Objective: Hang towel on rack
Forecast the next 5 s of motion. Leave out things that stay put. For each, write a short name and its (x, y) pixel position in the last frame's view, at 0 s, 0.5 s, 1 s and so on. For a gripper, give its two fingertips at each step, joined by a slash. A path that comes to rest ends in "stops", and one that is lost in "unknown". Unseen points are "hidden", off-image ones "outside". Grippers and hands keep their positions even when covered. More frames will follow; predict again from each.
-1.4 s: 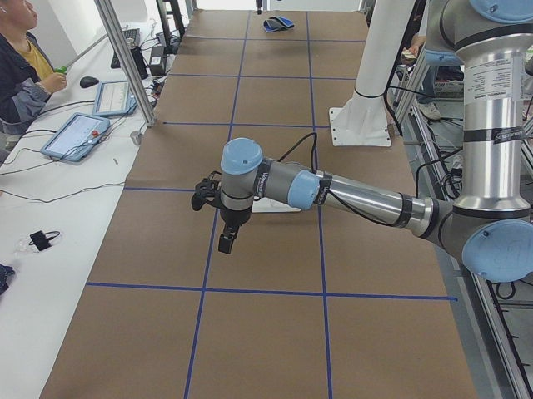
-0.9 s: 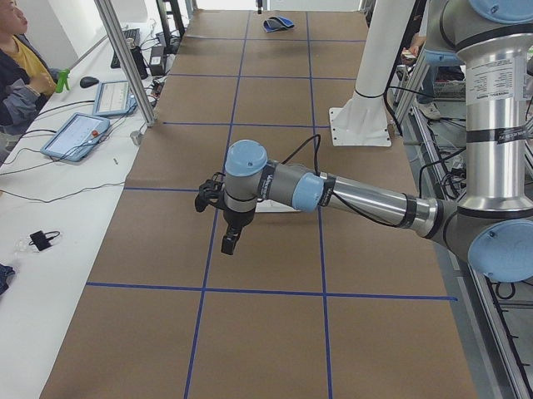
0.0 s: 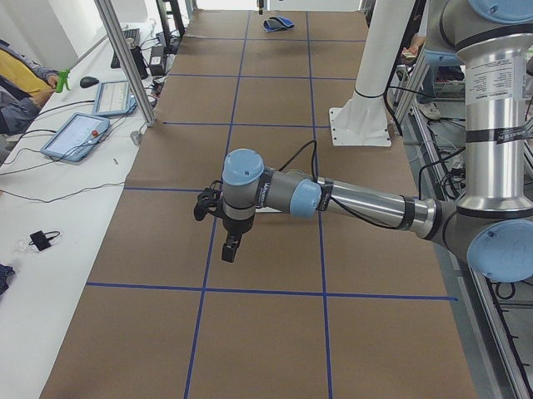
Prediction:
robot's left gripper: (230, 259)/(240, 234) (230, 261)/(240, 235) (230, 260)/(240, 235) (228, 259)/(238, 233) (229, 258)/(239, 233) (228, 258)/(238, 232) (229, 257)/(239, 232) (228, 257)/(238, 231) (228, 256)/(238, 230) (228, 254)/(238, 229) (225, 246)/(233, 220)
robot's right gripper: (261, 15)/(258, 8) (268, 18)/(264, 10) (277, 27)/(272, 19) (285, 29)/(280, 21) (289, 28)/(283, 20) (289, 28)/(285, 21) (289, 28)/(285, 22) (289, 28)/(286, 23) (286, 27)/(286, 27) (283, 23)/(283, 22) (270, 2)/(270, 2)

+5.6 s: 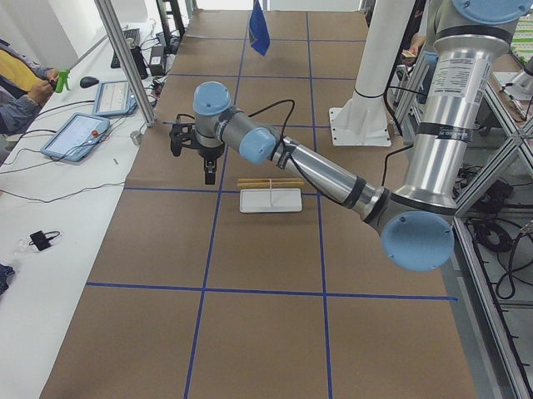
blue and grey towel: (259, 29) hidden hidden hidden (245, 88) (245, 87) (244, 87) (244, 89) (244, 96) (244, 105) (246, 121)
robot's left gripper: (210, 183)/(210, 158) (219, 130)/(210, 109) (240, 97)/(227, 80) (252, 88)/(235, 74) (245, 78)/(227, 65) (242, 76)/(224, 63) (238, 75)/(224, 65) (232, 71)/(231, 71) (232, 71)/(232, 71) (235, 78)/(235, 78) (246, 99)/(246, 99)
robot's right gripper: outside (249, 11)/(249, 11) (240, 28)/(240, 28) (232, 44)/(232, 44) (234, 53)/(234, 53) (236, 52)/(236, 52) (237, 50)/(237, 50) (237, 50)/(237, 50) (236, 50)/(239, 49) (237, 46)/(245, 42) (239, 43)/(247, 38)

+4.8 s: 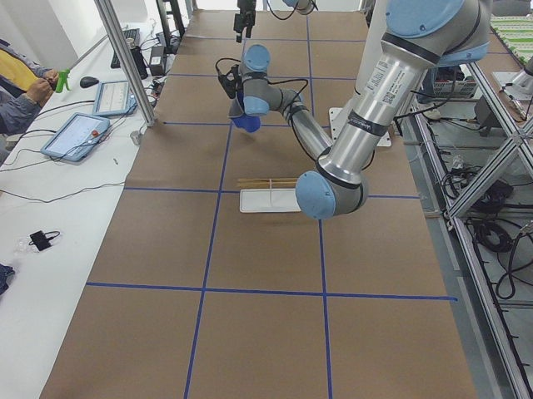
blue and grey towel: (244, 110) (247, 133) (250, 155) (252, 172) (252, 180) (252, 185) (252, 185) (252, 185) hidden hidden hidden
robot's left gripper: (239, 88)/(239, 88) (251, 117)/(251, 117) (255, 145)/(255, 145) (246, 173)/(246, 173) (247, 196)/(247, 196) (252, 213)/(245, 201) (246, 222)/(234, 198) (224, 249)/(223, 221) (205, 271)/(213, 244) (203, 269)/(213, 241) (220, 261)/(227, 232)
robot's right gripper: (238, 43)/(247, 39) (239, 43)/(247, 37) (236, 39)/(243, 33) (233, 35)/(240, 29) (234, 36)/(240, 29) (234, 36)/(240, 29) (235, 34)/(240, 26) (239, 29)/(242, 20) (246, 20)/(246, 11) (256, 18)/(254, 10) (261, 19)/(259, 12)

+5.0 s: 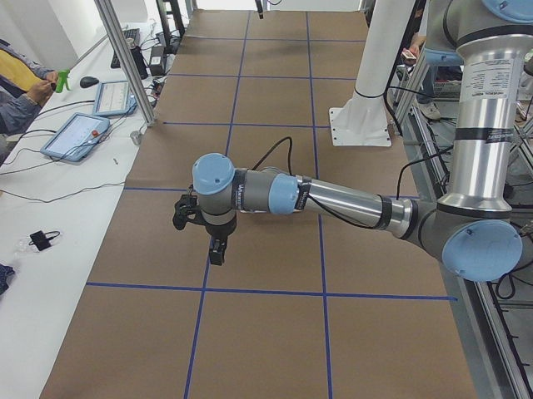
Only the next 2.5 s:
robot's left gripper: (221, 261)/(228, 232) (232, 269)/(241, 240) (236, 273)/(246, 245) (232, 277)/(242, 249) (226, 276)/(237, 248) (223, 271)/(234, 243)

